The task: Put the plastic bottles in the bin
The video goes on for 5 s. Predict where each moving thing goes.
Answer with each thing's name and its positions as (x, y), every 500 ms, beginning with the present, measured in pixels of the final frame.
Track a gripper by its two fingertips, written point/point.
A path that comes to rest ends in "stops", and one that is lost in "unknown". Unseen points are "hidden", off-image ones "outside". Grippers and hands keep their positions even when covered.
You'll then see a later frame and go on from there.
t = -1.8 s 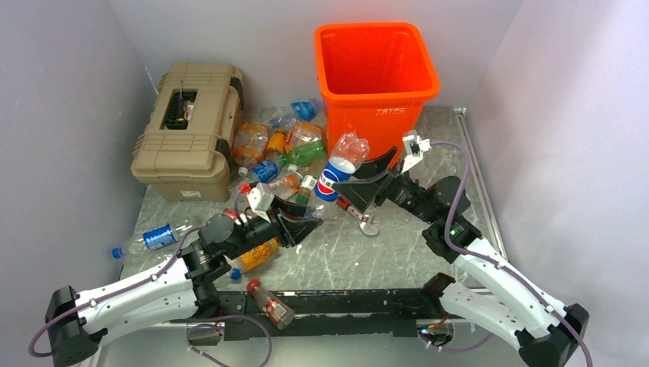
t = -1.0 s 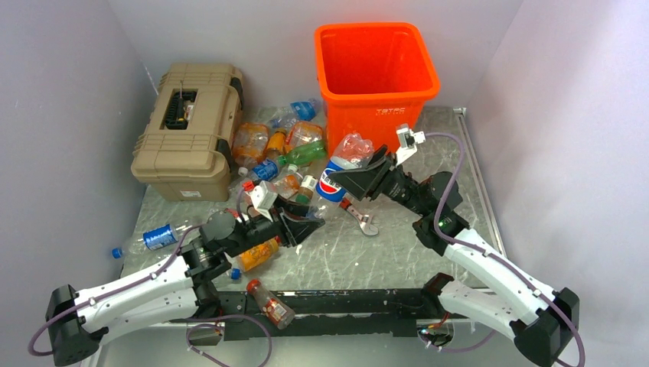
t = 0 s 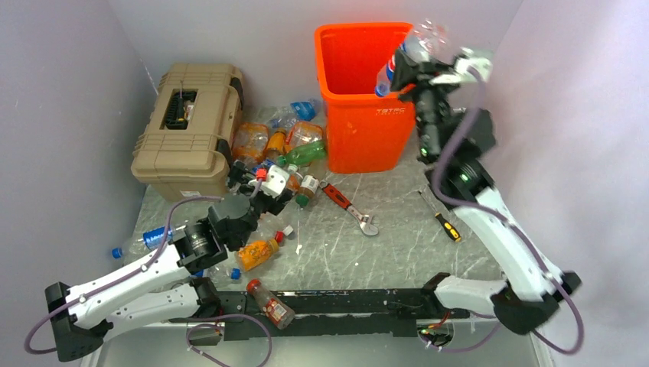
Pepsi bottle with blue cap: (411, 57) (404, 33) (374, 62) (349, 92) hidden hidden hidden hidden hidden hidden hidden
clear unlabelled bottle with white cap: (260, 205) (260, 205) (260, 205) (260, 205) (260, 205) (260, 205) (260, 205) (261, 205) (265, 203) (280, 187) (296, 172)
robot's left gripper: (247, 163)/(279, 180) (229, 160)/(265, 173) (238, 163)/(272, 179) (238, 163)/(272, 179) (239, 166)/(272, 178) (252, 202)/(282, 195) (247, 216)/(269, 195) (248, 215)/(266, 194) (257, 206)/(269, 194) (268, 189)/(280, 181) (296, 144)/(307, 152)
robot's right gripper: (400, 48)/(418, 49) (396, 20)/(412, 23) (364, 43)/(391, 47) (364, 33)/(394, 38) (348, 137)/(371, 126) (354, 205)/(374, 200) (352, 212)/(372, 208) (352, 213)/(372, 207) (352, 214)/(372, 209) (351, 209)/(371, 202) (339, 215)/(352, 198)

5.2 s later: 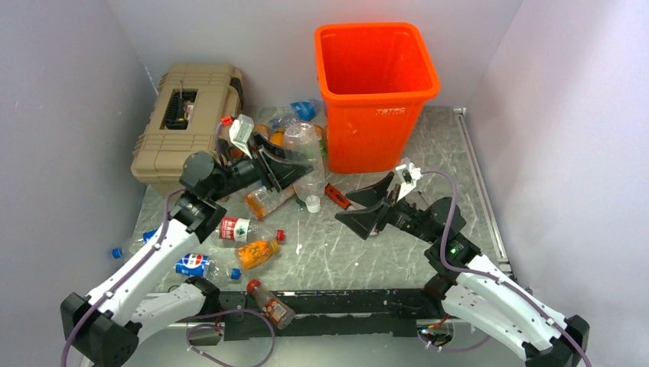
clear unlabelled bottle with white cap: (304, 164) (302, 162) (302, 160) (305, 158) (338, 131) (417, 39) (391, 14) hidden hidden hidden hidden
robot's left gripper: (306, 156)/(311, 165) (306, 152)/(308, 161) (306, 153)/(307, 161) (306, 152)/(307, 161) (276, 146)/(289, 164) (225, 151)/(259, 156) (219, 161)/(252, 167) (221, 161)/(254, 168) (223, 161)/(256, 169) (233, 163)/(264, 172) (251, 183)/(279, 194)
robot's right gripper: (336, 214)/(345, 194) (319, 221)/(326, 201) (311, 209)/(318, 194) (311, 205)/(314, 197) (340, 179)/(348, 172) (384, 77)/(399, 78) (378, 43)/(389, 45) (354, 49)/(379, 53) (353, 41)/(384, 45) (336, 165)/(358, 155) (344, 223)/(363, 216)

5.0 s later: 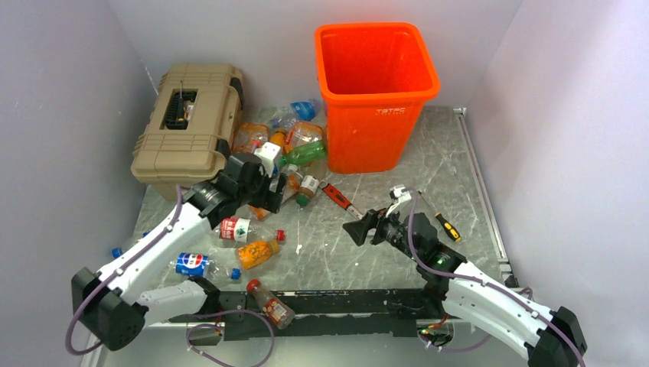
green plastic bottle: (303, 154) (303, 154) (303, 154) (304, 154) (305, 153) (305, 151) (303, 138) (304, 150) (308, 164) (310, 172) (317, 174)
robot's left gripper: (253, 187)/(281, 199) (288, 171)/(313, 185) (281, 149)/(299, 170) (289, 144)/(299, 166) (294, 142)/(303, 163) (296, 145)/(304, 161) (288, 132)/(298, 148) (297, 159)/(307, 173) (307, 171)/(311, 187) (307, 175)/(311, 193) (312, 182)/(316, 201)
robot's right gripper: (344, 224)/(363, 217) (347, 224)/(366, 217) (349, 226)/(367, 218) (347, 231)/(365, 222) (347, 233)/(365, 225) (347, 233)/(365, 224) (347, 232)/(365, 224) (335, 222)/(350, 213) (337, 192)/(352, 178) (313, 174)/(328, 153) (298, 178)/(307, 162)

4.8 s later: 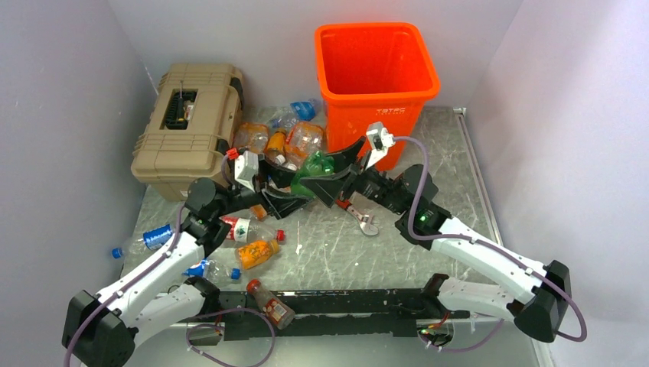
green plastic bottle: (311, 175) (329, 172) (366, 124) (416, 45) (383, 56) hidden hidden hidden hidden hidden hidden
robot's left gripper: (309, 178)/(313, 197) (310, 180)/(318, 210) (295, 169)/(310, 199) (297, 173)/(313, 203) (300, 177)/(316, 208) (299, 177)/(317, 207) (291, 168)/(314, 192) (295, 174)/(316, 195) (300, 164)/(321, 173) (306, 175)/(325, 189) (298, 186)/(317, 199)
robot's right gripper: (300, 178)/(312, 158) (301, 179)/(310, 164) (370, 109)/(395, 97) (394, 27)/(425, 27) (373, 25)/(400, 29) (364, 24)/(397, 28) (342, 161)/(367, 145) (364, 206)/(388, 199) (367, 212)/(390, 207) stops

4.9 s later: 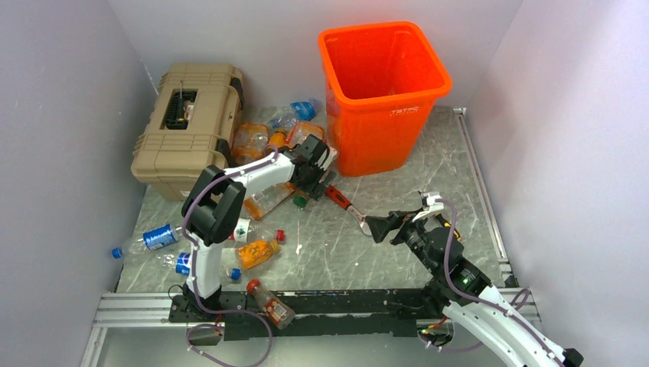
white-labelled bottle with green cap: (313, 182) (313, 181) (287, 163) (295, 177) (299, 184) (301, 188) (302, 191) (311, 184) (360, 118) (400, 46) (387, 48)
robot's left gripper: (299, 185)/(317, 198) (300, 190)/(313, 199) (278, 166)/(295, 176) (288, 186)/(299, 204) (295, 193)/(301, 214) (298, 196)/(304, 217) (298, 198)/(304, 218) (296, 192)/(306, 226) (291, 189)/(303, 222) stops
robot's right gripper: (367, 216)/(390, 211) (365, 217)/(389, 213) (365, 211)/(387, 205) (332, 198)/(344, 181) (294, 198)/(307, 173) (284, 183)/(300, 162) (284, 178)/(294, 165) (290, 179)/(300, 166) (350, 95)/(372, 84) (379, 25)/(402, 27) (384, 20)/(404, 25)

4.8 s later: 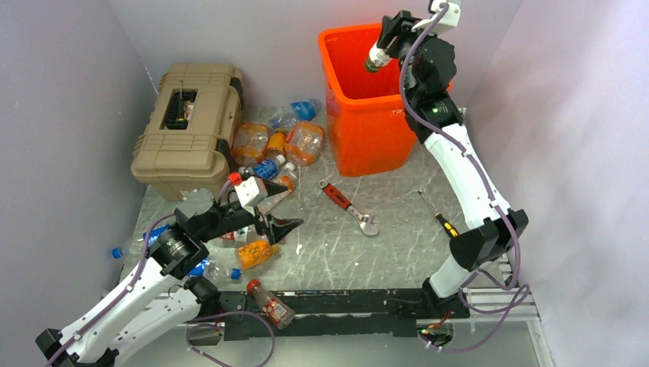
small orange juice bottle: (258, 253) (258, 253) (258, 253) (258, 253) (258, 253) (258, 253) (259, 256) (259, 262) (274, 245) (290, 203) (297, 164)
robot's left gripper: (288, 188)/(303, 219) (287, 187)/(303, 217) (282, 182)/(301, 210) (262, 173)/(289, 191) (249, 217)/(280, 220) (251, 236)/(281, 247) (257, 241)/(283, 255) (263, 248)/(281, 258) (281, 231)/(293, 237) (296, 165)/(308, 170) (296, 151)/(302, 157)
robot's right gripper: (385, 17)/(405, 22) (369, 31)/(401, 38) (348, 54)/(383, 52) (340, 183)/(364, 175) (343, 229)/(363, 224) (340, 230)/(360, 224) (345, 231)/(365, 222) (347, 231)/(368, 222) (350, 224)/(371, 215) (344, 218)/(363, 206) (329, 201)/(347, 185)

